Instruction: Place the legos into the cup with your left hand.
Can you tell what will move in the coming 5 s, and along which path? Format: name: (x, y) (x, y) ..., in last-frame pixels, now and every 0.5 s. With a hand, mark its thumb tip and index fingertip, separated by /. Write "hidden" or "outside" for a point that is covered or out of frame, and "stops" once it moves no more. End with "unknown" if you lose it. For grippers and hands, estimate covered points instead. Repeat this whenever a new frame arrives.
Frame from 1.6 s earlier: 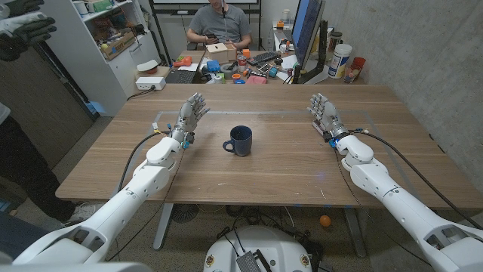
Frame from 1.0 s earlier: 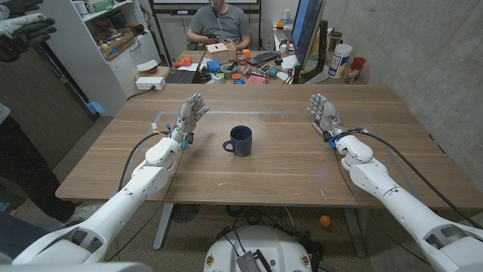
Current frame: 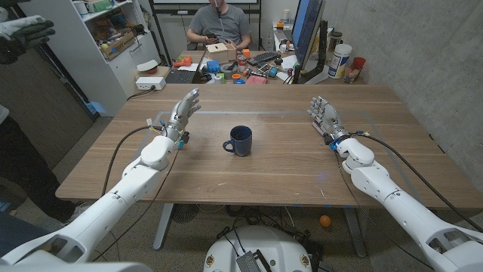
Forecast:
left robot hand: (200, 107)/(197, 88) (198, 98)/(194, 83) (197, 91)/(191, 78) (198, 93)/(191, 75) (197, 96)/(191, 76) (196, 100)/(190, 79) (194, 107)/(190, 85) (193, 114)/(190, 93) (192, 120)/(189, 102) (189, 125)/(187, 108) (188, 130)/(186, 113)

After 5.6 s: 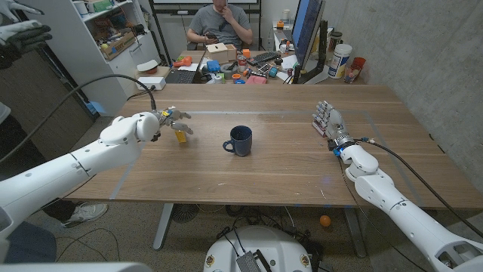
yellow lego stack: (181, 135) (181, 135) (181, 135) (181, 135) (180, 135) (179, 130) (179, 123) (184, 115) (194, 109) (202, 104) (212, 101)
left robot hand: (192, 133)/(190, 117) (189, 134)/(188, 121) (186, 135)/(186, 125) (185, 136)/(185, 127) (184, 136)/(184, 127) (184, 133)/(184, 124) (185, 125)/(184, 117) (190, 117)/(190, 109) (199, 112)/(200, 103) (206, 107)/(208, 98) (215, 105)/(218, 95)

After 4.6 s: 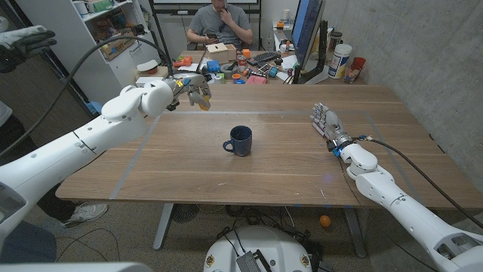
yellow lego stack: (204, 103) (214, 101) (224, 99) (235, 102) (243, 107) (242, 111) (241, 115) (242, 120) (242, 125) (241, 128) (239, 129)
left robot hand: (207, 107)/(210, 97) (216, 105)/(220, 95) (226, 104)/(231, 94) (235, 108)/(242, 96) (241, 113)/(250, 101) (241, 116)/(250, 106) (240, 119)/(249, 110) (240, 122)/(250, 116) (241, 126)/(250, 121) (242, 130)/(249, 125) (241, 133)/(247, 127)

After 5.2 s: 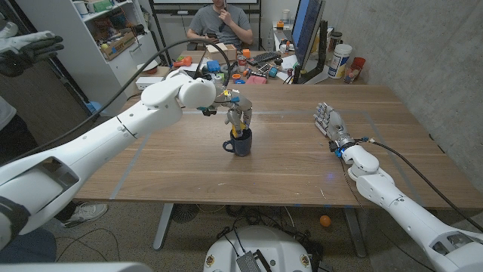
yellow lego stack: (239, 130) (237, 131) (240, 140) stops
left robot hand: (241, 134)/(247, 128) (241, 133)/(246, 128) (241, 131)/(247, 128) (241, 129)/(246, 126) (239, 126)/(245, 122) (239, 119)/(245, 113) (239, 113)/(245, 106) (237, 107)/(245, 97) (238, 99)/(244, 86) (238, 93)/(239, 74) (235, 89)/(237, 70)
right robot hand: (314, 116)/(325, 103) (314, 115)/(324, 101) (314, 114)/(324, 101) (314, 114)/(324, 101) (314, 115)/(324, 102) (314, 115)/(324, 102) (314, 115)/(323, 102) (314, 115)/(322, 102) (312, 116)/(320, 103) (311, 118)/(316, 105) (310, 121)/(315, 109)

